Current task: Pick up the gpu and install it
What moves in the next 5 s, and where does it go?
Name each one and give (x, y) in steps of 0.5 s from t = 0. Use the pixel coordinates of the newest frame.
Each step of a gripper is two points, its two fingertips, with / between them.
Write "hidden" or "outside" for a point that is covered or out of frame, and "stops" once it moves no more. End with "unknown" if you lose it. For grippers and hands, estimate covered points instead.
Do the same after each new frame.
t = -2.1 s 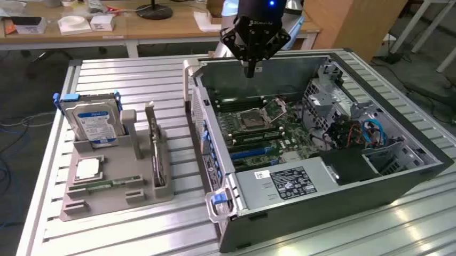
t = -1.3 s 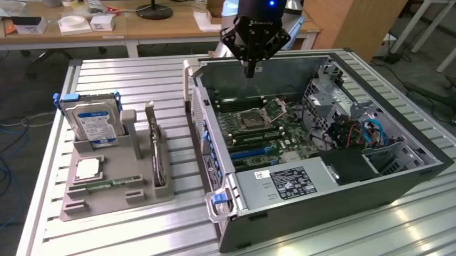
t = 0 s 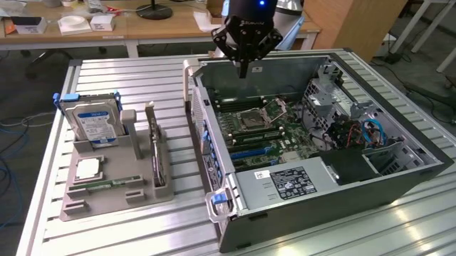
gripper: (240, 77)/(240, 77) (230, 78)/(230, 78) (219, 79)/(219, 79) (208, 81)/(208, 81) (197, 82)/(197, 82) (185, 83)/(185, 83) (173, 85)/(173, 85) (161, 87)/(161, 87) (148, 88)/(148, 89) (142, 89)/(140, 89) (148, 89)/(133, 90)

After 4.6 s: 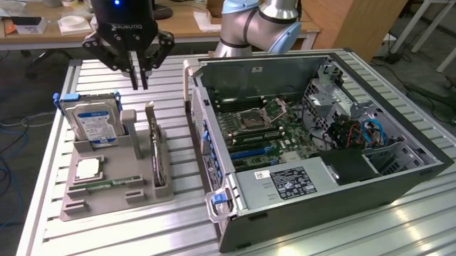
gripper: (144, 89)/(138, 90) (149, 89)/(133, 90) (154, 88)/(128, 89) (155, 87)/(126, 89) (155, 87)/(126, 89) (155, 87)/(126, 89) (155, 87)/(126, 89) (155, 87)/(126, 90) (155, 91)/(126, 94) (155, 97)/(126, 101) (156, 104)/(127, 108)

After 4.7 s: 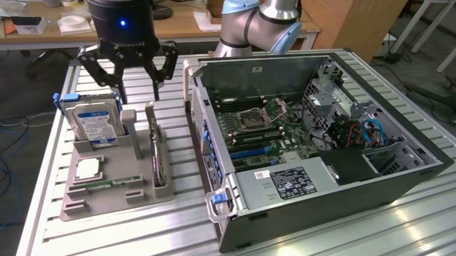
gripper: (155, 100)/(127, 104) (156, 106)/(128, 110) (157, 111)/(129, 115) (157, 116)/(130, 120) (158, 120)/(130, 124) (159, 125)/(131, 129) (159, 129)/(132, 133) (160, 133)/(133, 138) (161, 137)/(134, 142) (162, 141)/(136, 145) (165, 142)/(140, 147)

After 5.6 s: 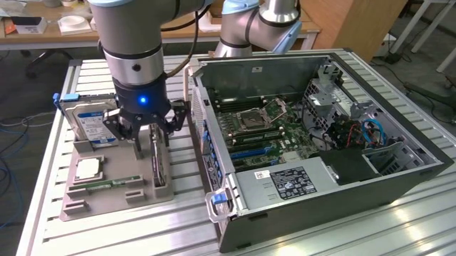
gripper: (166, 146)/(141, 150) (166, 148)/(142, 152) (166, 150)/(142, 154) (167, 152)/(143, 157) (167, 155)/(144, 159) (167, 157)/(144, 162) (167, 158)/(144, 163) (167, 158)/(145, 163) (167, 159)/(145, 163) stops

